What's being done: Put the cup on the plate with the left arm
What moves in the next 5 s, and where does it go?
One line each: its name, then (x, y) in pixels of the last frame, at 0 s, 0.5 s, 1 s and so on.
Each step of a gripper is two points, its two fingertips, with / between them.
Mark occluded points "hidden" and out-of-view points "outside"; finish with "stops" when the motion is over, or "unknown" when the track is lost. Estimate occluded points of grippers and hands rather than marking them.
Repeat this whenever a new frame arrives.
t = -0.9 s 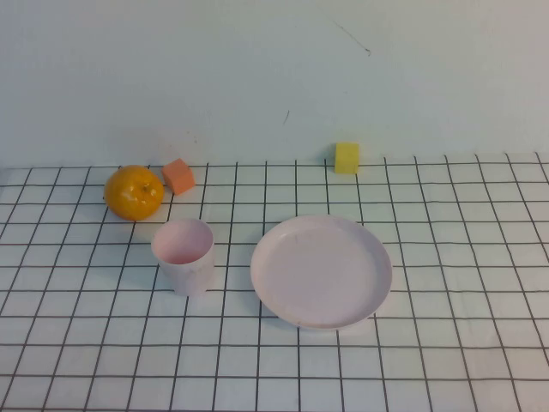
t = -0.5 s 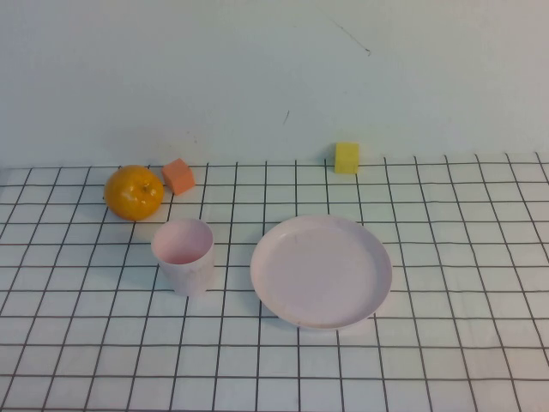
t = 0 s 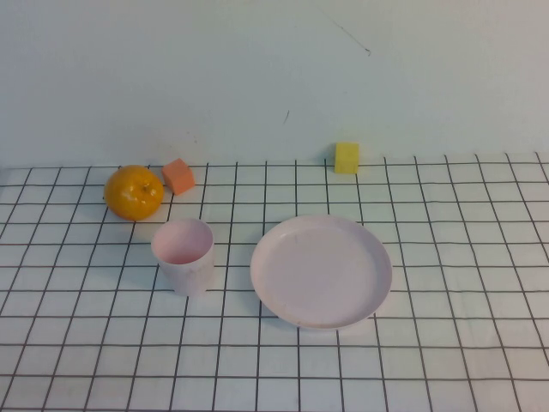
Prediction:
pink cup: (184, 257) (184, 257) (184, 257) (184, 257) (184, 257) (184, 257) (184, 257) (184, 257) (243, 252) (303, 246) (317, 247)
robot's left gripper: outside outside outside outside outside (103, 185)/(103, 185) (164, 155)/(193, 160) (155, 239)/(186, 247) (202, 226)/(204, 226) (304, 240)/(305, 241) (300, 237)/(313, 242)

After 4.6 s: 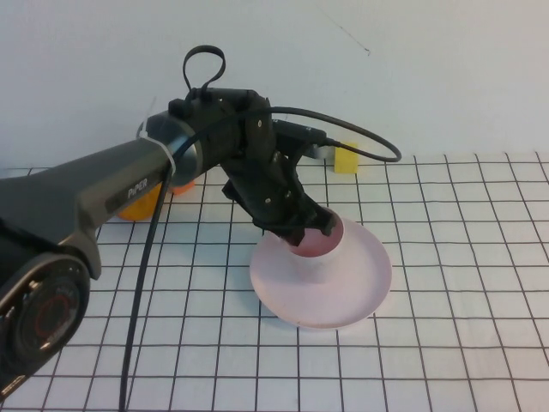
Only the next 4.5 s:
robot's left gripper: (298, 241)/(299, 241) (293, 232)/(312, 241) (259, 93)/(272, 99) outside outside (100, 3)/(100, 3) outside outside outside outside

